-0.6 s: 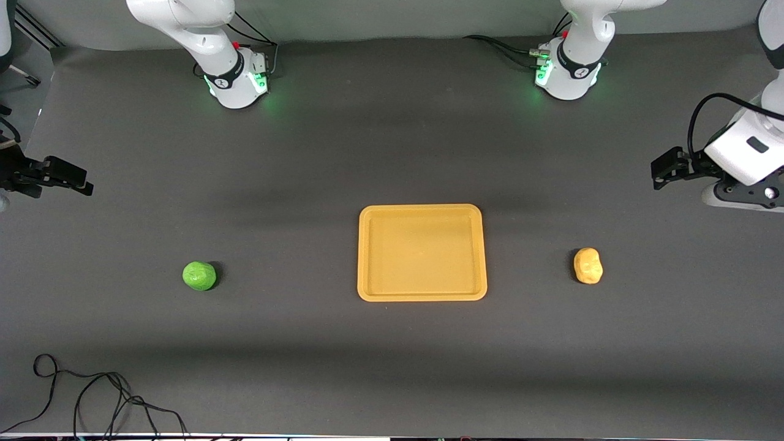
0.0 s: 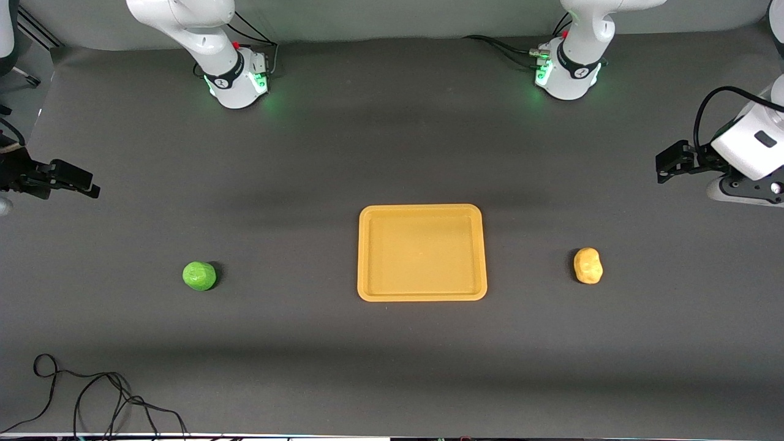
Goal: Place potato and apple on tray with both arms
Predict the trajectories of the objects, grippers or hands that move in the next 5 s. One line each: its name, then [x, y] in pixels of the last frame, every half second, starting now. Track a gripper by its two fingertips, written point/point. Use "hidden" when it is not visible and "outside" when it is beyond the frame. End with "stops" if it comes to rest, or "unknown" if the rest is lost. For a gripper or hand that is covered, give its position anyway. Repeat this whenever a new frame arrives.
green apple: [200, 276] [200, 276] [200, 276] [200, 276] [200, 276] [200, 276] [200, 276] [199, 276] [194, 276] [182, 277] [191, 282]
yellow potato: [588, 266] [588, 266] [588, 266] [588, 266] [588, 266] [588, 266] [587, 268] [552, 257] [529, 250] hidden hidden
robot's left gripper: [660, 179]/[716, 185] [641, 205]/[690, 211] [609, 251]/[649, 256] [592, 260]/[629, 265] [579, 268]/[613, 273] [574, 268]/[603, 271] [578, 271]/[599, 272] [557, 264]/[580, 262] [501, 250]/[524, 248] [461, 246]/[482, 244] [456, 247]/[476, 246]
robot's right gripper: [51, 195]/[96, 194] [47, 197]/[93, 198] [43, 203]/[90, 203] [80, 232]/[122, 232] [84, 238]/[125, 237] [116, 259]/[153, 257] [164, 282]/[198, 279] [172, 280]/[205, 276] [173, 275]/[203, 273] [168, 276]/[193, 275] [173, 284]/[199, 283]

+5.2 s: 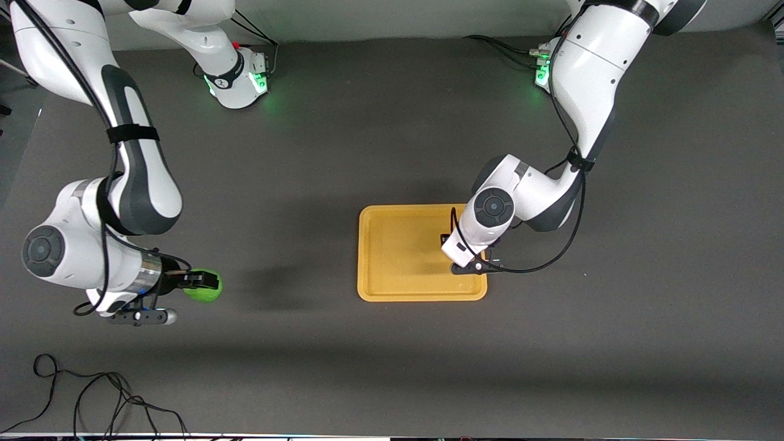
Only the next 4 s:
green apple: [203, 285] [284, 279] [377, 268] [404, 264] stops
robot's left gripper: [450, 247]/[474, 245] [465, 253]/[499, 249] [555, 259]/[594, 254] [596, 228]/[641, 228] [634, 192]/[681, 193] [651, 186]/[700, 187] stops
robot's right gripper: [188, 285]/[214, 285] [259, 278]/[285, 281] [369, 264]/[394, 268] [389, 262]/[414, 266] [388, 257]/[420, 262] [338, 268]/[374, 275] [239, 284]/[278, 294] [138, 223]/[181, 228] [119, 212]/[161, 218]

